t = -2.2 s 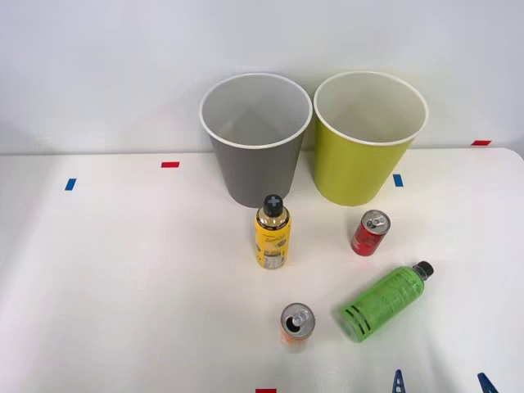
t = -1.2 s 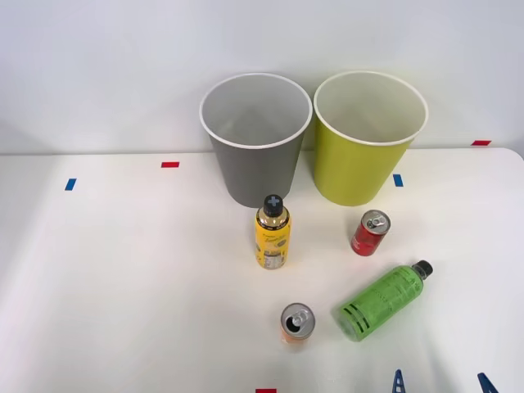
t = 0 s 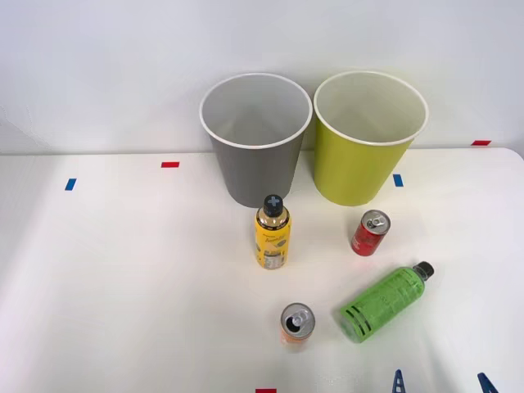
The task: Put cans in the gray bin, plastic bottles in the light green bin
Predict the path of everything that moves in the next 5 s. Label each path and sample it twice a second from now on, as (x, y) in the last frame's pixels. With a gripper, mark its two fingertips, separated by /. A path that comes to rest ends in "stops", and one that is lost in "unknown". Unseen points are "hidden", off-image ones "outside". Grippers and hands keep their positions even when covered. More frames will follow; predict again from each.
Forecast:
robot's right gripper: (402, 375)/(479, 378) (402, 375)/(479, 378) (402, 375)/(479, 378) (401, 381)/(475, 385) (417, 364)/(489, 369) (426, 329)/(492, 338) (423, 316)/(477, 343) (415, 301)/(459, 349) (394, 282)/(435, 329) (388, 276)/(424, 326) (386, 275)/(425, 324)

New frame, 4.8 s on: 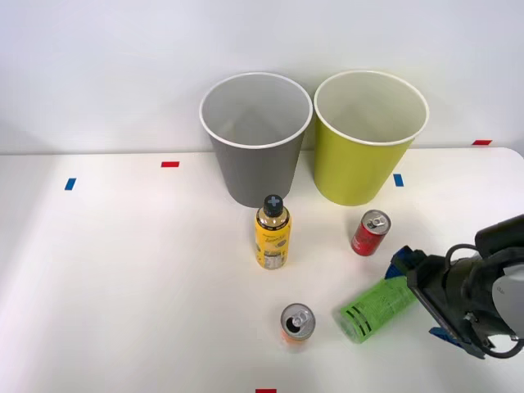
green plastic bottle with black cap: (386, 302) (386, 302) (386, 302) (388, 303) (394, 307) (400, 311) (418, 318) (431, 284) (427, 198) (424, 101) (418, 52)
robot's right gripper: (389, 278)/(430, 328) (381, 273)/(420, 321) (374, 268)/(410, 314) (374, 272)/(410, 317) (380, 281)/(405, 310) (390, 290)/(397, 298) (413, 297)/(424, 303) (421, 265)/(432, 265) (404, 184)/(415, 183) (410, 71)/(422, 71) (414, 21)/(425, 23)

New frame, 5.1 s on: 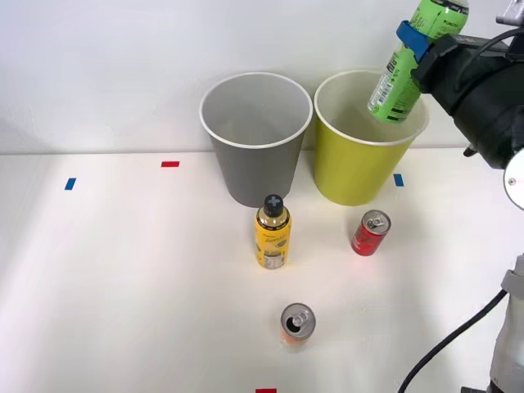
green plastic bottle with black cap: (417, 47) (394, 35) (386, 80) (380, 129) (368, 155) (364, 157) (360, 159) stops
robot's right gripper: (413, 21)/(424, 23) (388, 18)/(398, 18) (374, 16)/(394, 15) (354, 13)/(410, 9) (381, 26)/(447, 16) (437, 90)/(512, 83) (519, 171)/outside outside (487, 317)/outside (447, 344)/(522, 353) (435, 354)/(507, 362)

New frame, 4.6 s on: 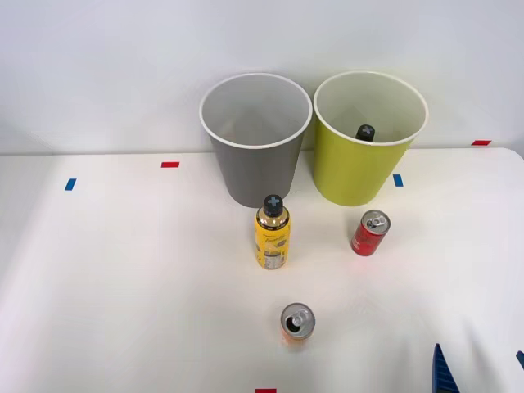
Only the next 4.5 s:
robot's right gripper: (442, 348)/(517, 356) (433, 353)/(502, 362) (399, 367)/(463, 367) (398, 365)/(468, 365) (389, 370)/(460, 371) stops

